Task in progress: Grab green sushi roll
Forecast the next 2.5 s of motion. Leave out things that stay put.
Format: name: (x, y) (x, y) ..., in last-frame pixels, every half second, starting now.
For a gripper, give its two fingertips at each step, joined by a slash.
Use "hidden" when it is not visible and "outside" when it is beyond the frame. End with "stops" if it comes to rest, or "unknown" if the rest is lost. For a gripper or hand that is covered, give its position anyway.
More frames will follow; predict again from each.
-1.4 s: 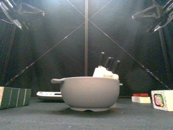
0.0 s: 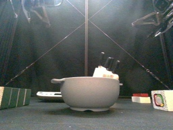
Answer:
robot's left gripper: (51, 23)/(51, 23) (39, 41)/(39, 41) (24, 52)/(31, 48) (10, 71)/(30, 66) (10, 87)/(33, 85) (6, 96)/(29, 96)

